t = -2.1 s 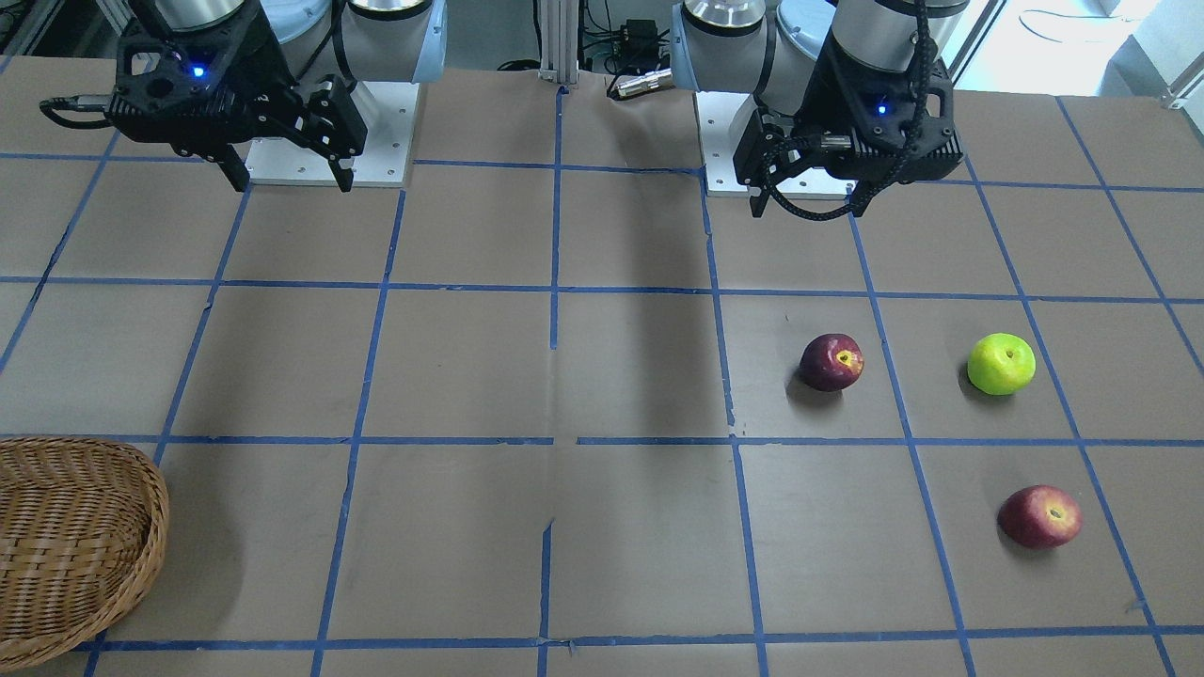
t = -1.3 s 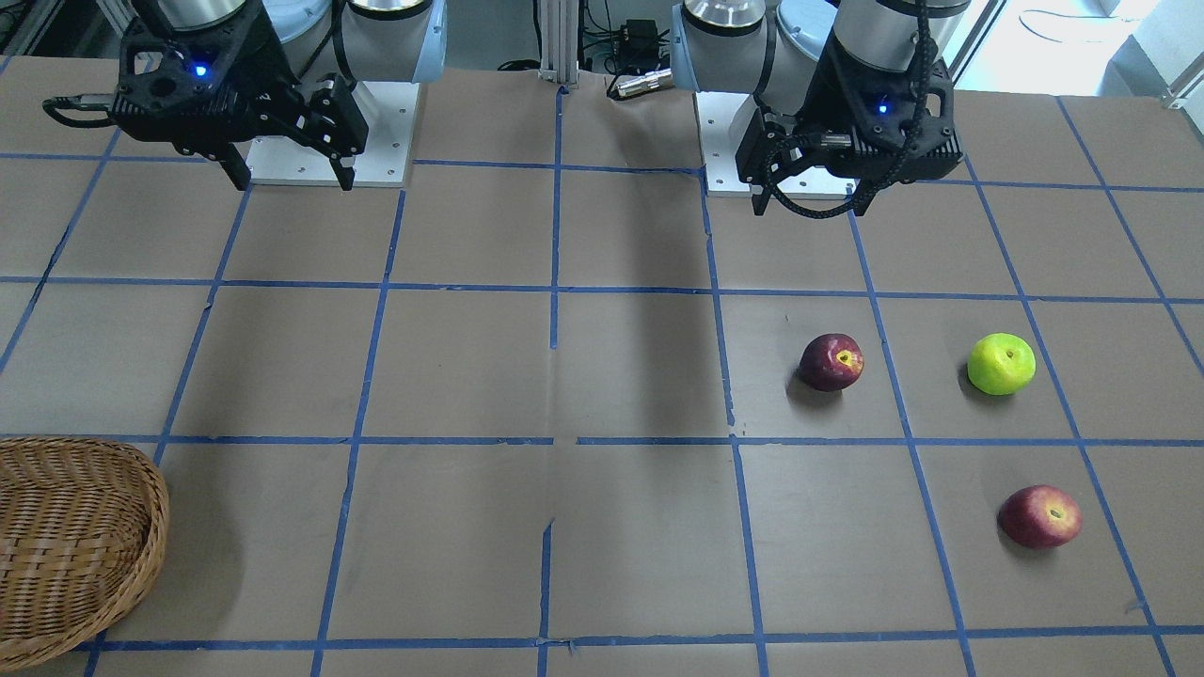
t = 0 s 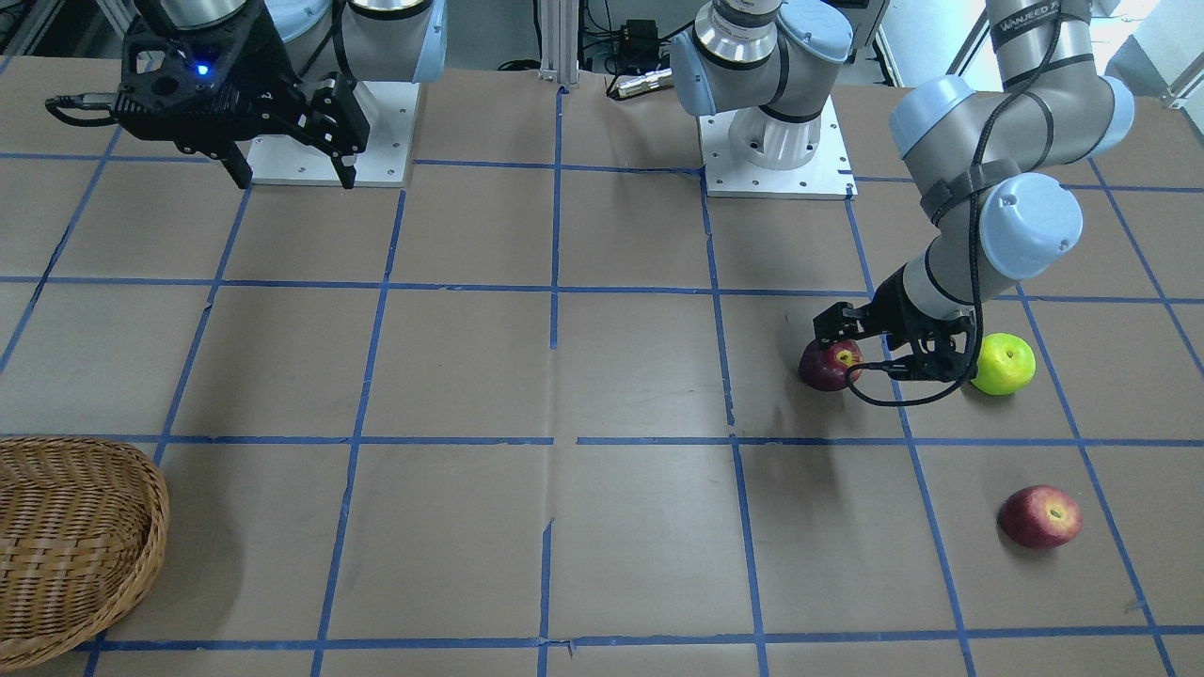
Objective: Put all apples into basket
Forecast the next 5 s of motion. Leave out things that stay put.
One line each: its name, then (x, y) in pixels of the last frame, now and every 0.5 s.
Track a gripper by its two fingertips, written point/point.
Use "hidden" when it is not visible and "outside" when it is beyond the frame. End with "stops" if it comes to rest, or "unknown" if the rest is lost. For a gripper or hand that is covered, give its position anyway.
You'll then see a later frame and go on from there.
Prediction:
dark purple apple: (831, 361) (834, 362) (837, 363) (799, 364) (715, 367) (650, 376) (605, 391) (561, 406) (606, 450) (641, 482) (639, 477)
robot's left gripper: (884, 343)/(821, 343) (871, 362)/(812, 366) (866, 368)/(809, 372) (859, 365)/(808, 371) (757, 359)/(704, 374) (650, 363)/(599, 385) (595, 379)/(545, 403) (586, 395)/(527, 424) (607, 398)/(544, 427) (707, 384)/(632, 403) (887, 334)/(805, 334)
robot's right gripper: (350, 185)/(256, 184) (349, 185)/(256, 184) (350, 185)/(256, 185) (350, 184)/(256, 184) (350, 185)/(255, 185) (347, 183)/(253, 183) (347, 177)/(252, 176) (345, 179)/(251, 178) (350, 193)/(260, 191) (361, 206)/(276, 204) (366, 222)/(281, 221)

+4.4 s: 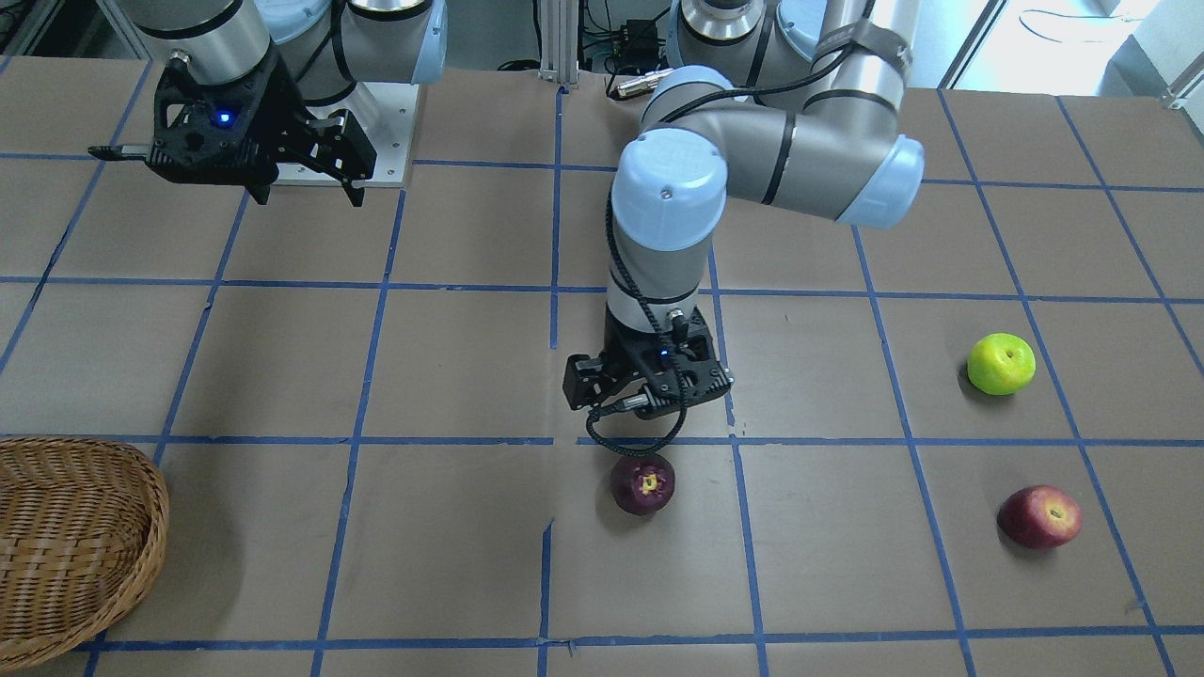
dark purple apple: (641, 483) (639, 478) (637, 473) (636, 471) (637, 472) (638, 473) (637, 475) (637, 477) (636, 479) (555, 471) (429, 457)
green apple: (1001, 363) (1001, 363) (1001, 363) (1001, 363) (1001, 363) (1001, 363) (1001, 354) (1001, 340) (1001, 326) (932, 333) (809, 357)
robot's left gripper: (670, 391)/(598, 414) (834, 351)/(753, 355) (982, 309)/(904, 296) (1035, 336)/(966, 321) (1051, 351)/(984, 336) (1038, 361)/(976, 347) (1027, 373)/(973, 361) (1040, 366)/(986, 358) (1047, 330)/(990, 324) (973, 324)/(916, 324) (825, 348)/(769, 361)
robot's right gripper: (359, 201)/(273, 199) (364, 220)/(279, 218) (388, 258)/(306, 254) (507, 343)/(432, 329) (630, 398)/(560, 372) (661, 446)/(596, 414) (663, 474)/(601, 443) (665, 474)/(605, 444) (666, 480)/(615, 455) (623, 465)/(570, 436) (440, 450)/(381, 422)

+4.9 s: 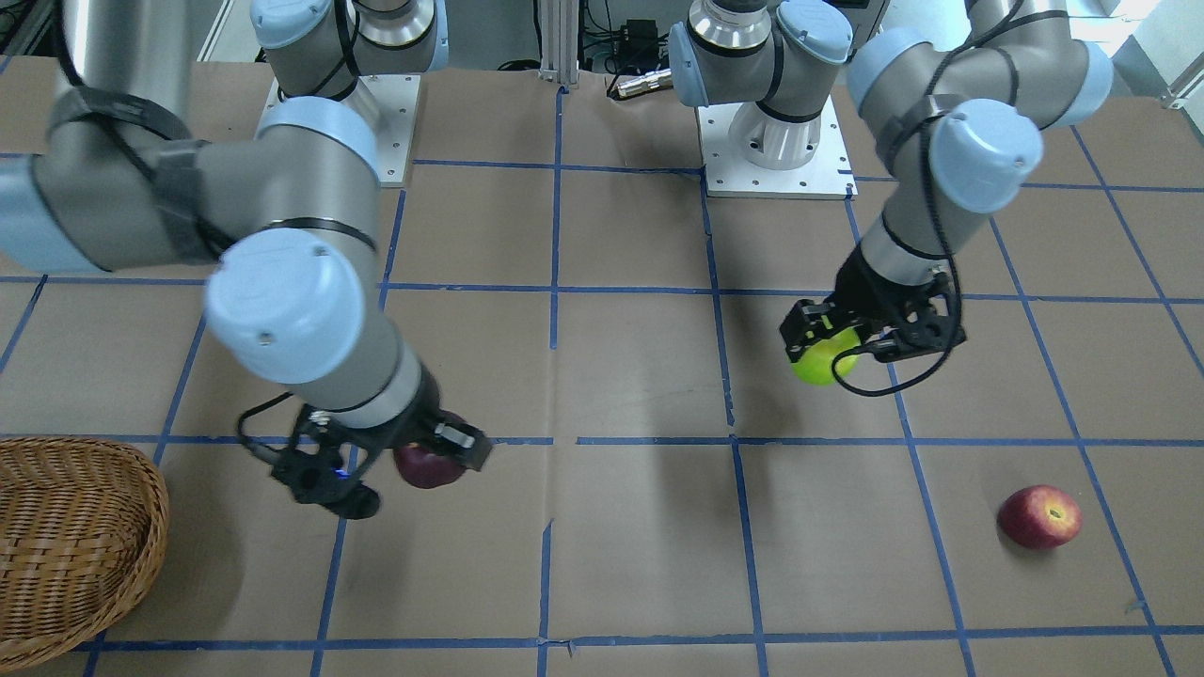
green apple: (824, 354) (716, 378) (607, 402) (547, 415) stops
robot's left gripper: (849, 345)/(794, 356) (688, 372)/(633, 388) (603, 395)/(549, 414) (571, 402)/(515, 422) (601, 427)/(534, 446) (700, 415)/(625, 421) (889, 425)/(814, 416) (1037, 453)/(962, 435) (1081, 475)/(1008, 460) (1073, 499)/(1004, 484) (1072, 515)/(1003, 501)
robot's right gripper: (471, 453)/(413, 423) (225, 447)/(165, 418) (48, 444)/outside outside outside outside outside outside (85, 492)/outside (394, 445)/(309, 433) (534, 416)/(462, 401)

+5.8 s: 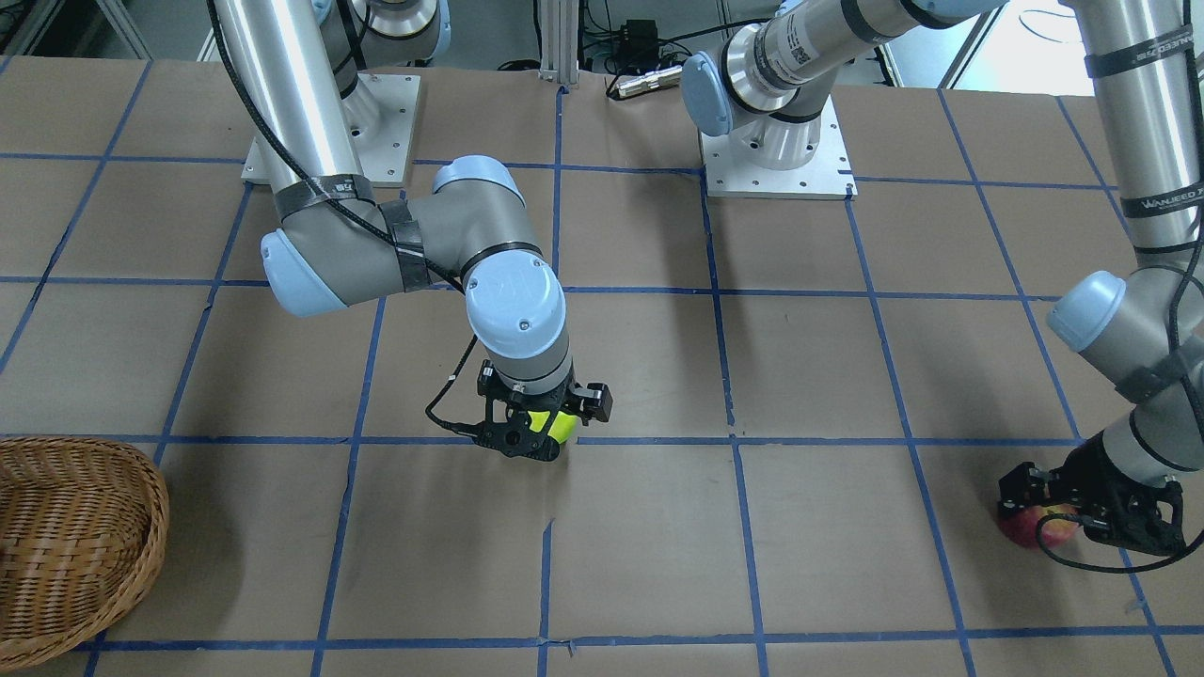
green apple: (547, 418) (547, 418) (546, 418) (546, 419) (535, 422) (397, 436) (128, 463) (46, 488) (14, 509) (25, 508) (31, 508)
red apple: (1038, 515) (1047, 507) (1034, 426) (1013, 339) (937, 315) (821, 326) (665, 369) (597, 401) (556, 428) stops
robot's left gripper: (1063, 524)/(1001, 510) (1068, 501)/(1011, 490) (1058, 417)/(1001, 411) (1033, 344)/(975, 342) (953, 306)/(893, 310) (811, 328)/(756, 339) (673, 360)/(622, 376) (607, 398)/(555, 416) (579, 418)/(530, 439) (579, 412)/(517, 436) (629, 373)/(556, 389)
robot's right gripper: (583, 414)/(518, 399) (577, 416)/(512, 401) (570, 420)/(505, 404) (576, 428)/(512, 412) (571, 429)/(511, 415) (421, 458)/(352, 438) (163, 480)/(81, 470) (55, 506)/outside (55, 517)/outside (59, 514)/outside (48, 508)/outside

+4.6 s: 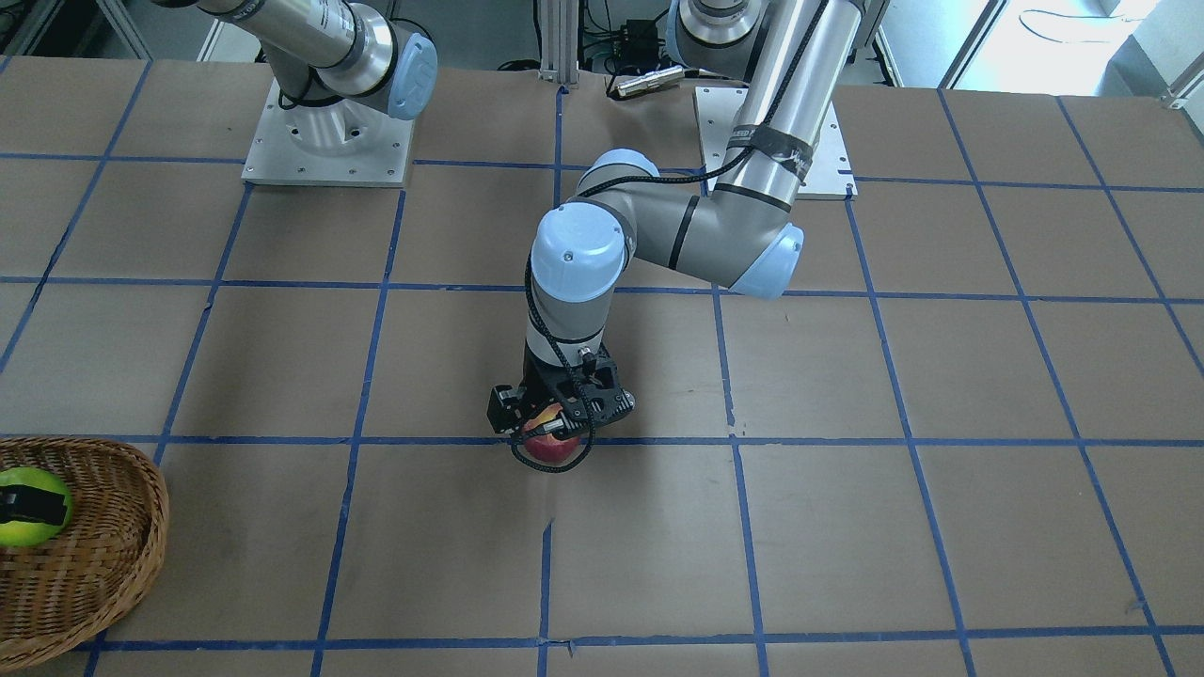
red apple: (551, 434) (551, 431) (551, 429) (551, 429) (551, 429) (551, 430) (552, 433) (553, 438) (540, 443) (443, 457) (210, 481)
robot's left gripper: (584, 407)/(520, 429) (662, 352)/(586, 364) (793, 273)/(710, 273) (855, 246)/(767, 240) stops
robot's right gripper: (60, 514)/outside (44, 493)/outside (187, 431)/(96, 431) (426, 401)/(344, 394) (536, 410)/(465, 399) (586, 409)/(520, 399) (591, 419)/(527, 408) (589, 427)/(525, 415) (580, 447)/(526, 436) (486, 462)/(428, 443) (241, 483)/(173, 467)

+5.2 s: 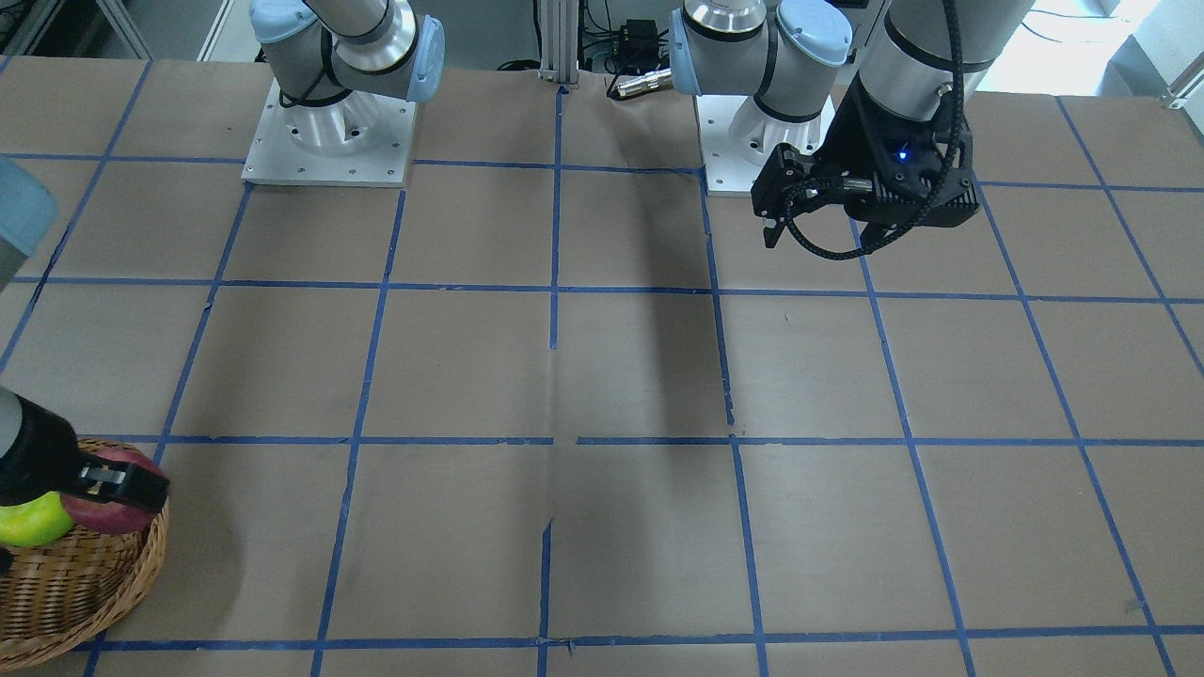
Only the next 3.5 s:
red apple: (111, 491) (109, 505) (107, 520) (106, 535) stops
robot's right gripper: (163, 498)/(92, 486) (105, 525)/(34, 518) (119, 528)/(50, 523) (128, 527)/(46, 521) (134, 443)/(41, 438) (284, 268)/(193, 259) (342, 196)/(255, 190) (341, 201)/(253, 196)

